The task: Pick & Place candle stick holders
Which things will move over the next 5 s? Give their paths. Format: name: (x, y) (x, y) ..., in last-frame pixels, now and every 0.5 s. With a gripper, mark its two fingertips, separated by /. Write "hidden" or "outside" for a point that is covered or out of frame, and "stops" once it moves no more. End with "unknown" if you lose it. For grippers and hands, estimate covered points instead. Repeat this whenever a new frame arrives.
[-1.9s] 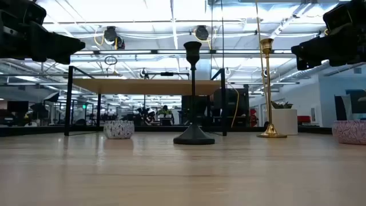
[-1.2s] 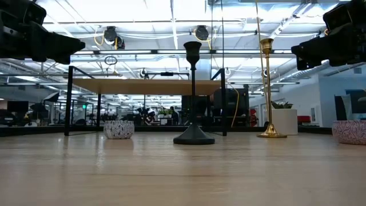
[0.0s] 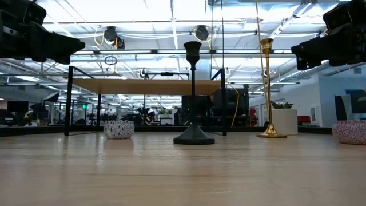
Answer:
robot's left gripper: (84, 45)/(79, 43) (84, 45)/(79, 43) (84, 45)/(79, 43) (84, 45)/(79, 43) (84, 45)/(79, 43) (84, 45)/(79, 43) (84, 43)/(79, 41) (84, 34)/(79, 31) (87, 35)/(83, 31) (88, 37)/(85, 32) (88, 37)/(85, 33)
robot's right gripper: (303, 43)/(296, 46) (303, 43)/(296, 46) (303, 43)/(296, 46) (303, 43)/(296, 46) (303, 43)/(296, 46) (302, 42)/(295, 45) (301, 31)/(294, 37) (288, 30)/(284, 33) (273, 64)/(275, 66) (266, 67)/(269, 70) (266, 68)/(266, 69)

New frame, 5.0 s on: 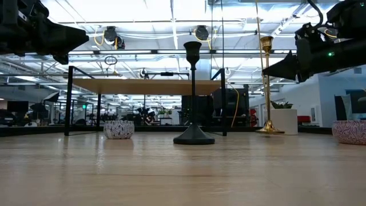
gold candlestick holder: (268, 85) (260, 53) (229, 38) (203, 33) (199, 49) (199, 52) stops
robot's left gripper: (88, 37)/(85, 33) (88, 36)/(85, 31) (88, 31)/(84, 26) (87, 28)/(84, 24) (87, 29)/(84, 24) (87, 29)/(84, 24) (87, 29)/(84, 24) (85, 29)/(80, 22) (114, 33)/(111, 27) (147, 56)/(144, 52) (180, 72)/(177, 66)
robot's right gripper: (266, 68)/(266, 69) (259, 31)/(260, 31) outside (201, 20)/(201, 21) (198, 38)/(198, 39) (196, 38)/(200, 40) (199, 33)/(205, 36) (218, 28)/(219, 33) (231, 31)/(228, 37) (240, 46)/(235, 52) (240, 46)/(235, 52)

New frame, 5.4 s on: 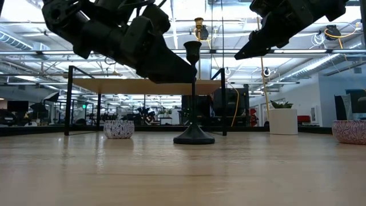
black candlestick holder: (193, 93) (185, 64) (177, 34) (145, 24) (123, 44) (111, 58) (107, 62) stops
robot's left gripper: (195, 78)/(195, 72) (198, 71)/(198, 70) (184, 19)/(184, 17) (143, 3)/(144, 2) (123, 36)/(124, 36) (110, 51)/(112, 51) (109, 54)/(112, 54) (108, 53)/(116, 52) (107, 44)/(115, 42) stops
robot's right gripper: (240, 46)/(235, 52) (240, 46)/(235, 52) (240, 46)/(235, 52) (240, 46)/(235, 52) (240, 46)/(235, 52) (240, 46)/(235, 52) (248, 46)/(240, 53) (316, 33)/(296, 48) outside outside outside

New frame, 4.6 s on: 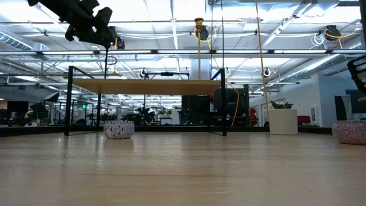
gold candlestick holder: hidden hidden hidden hidden (316, 14) (251, 9) (200, 9) (166, 16) (155, 31) (156, 41) (158, 45)
robot's left gripper: (107, 43)/(115, 41) (107, 43)/(115, 41) (107, 43)/(115, 41) (107, 43)/(115, 41) (113, 42)/(119, 39) (118, 36)/(122, 31) (123, 21)/(121, 11) (122, 7)/outside outside stops
robot's right gripper: outside outside outside outside outside outside outside outside (152, 26)/(153, 26) (157, 35)/(157, 36) (157, 37)/(158, 37)

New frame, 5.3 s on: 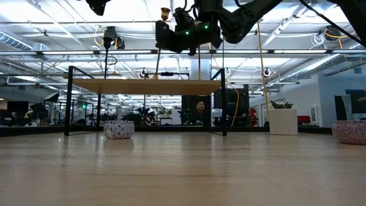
robot's left gripper: outside outside outside (122, 4)/outside (110, 28)/(103, 16) (91, 54)/(82, 39) outside outside outside outside (53, 53)/(52, 53)
robot's right gripper: (159, 42)/(160, 42) (157, 44)/(160, 46) (156, 45)/(161, 47) (153, 47)/(158, 49) (150, 56)/(156, 56) (153, 39)/(158, 39) (164, 41)/(168, 41) (164, 34)/(168, 35) stops

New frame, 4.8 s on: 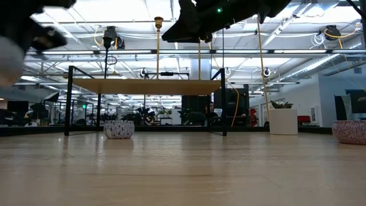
pale grey round candle holder: (2, 61) (78, 46) (87, 57) (96, 67) (104, 75) (104, 75) (104, 75) (104, 75) (104, 75) hidden hidden
robot's left gripper: (18, 73)/(17, 73) (89, 47)/(89, 47) (105, 62)/(105, 62) (106, 68)/(106, 68) (105, 69)/(105, 70) (112, 58)/(112, 58) (113, 27)/(112, 26) (119, 56)/(118, 55) (126, 92)/(123, 91) (125, 113)/(123, 113) (124, 118)/(122, 120)
robot's right gripper: (164, 34)/(168, 36) (164, 34)/(168, 36) (164, 37)/(169, 38) (164, 37)/(169, 38) (164, 37)/(169, 39) (167, 45)/(171, 46) (173, 49)/(177, 49) (191, 29)/(193, 33) (192, 31)/(194, 35) stops

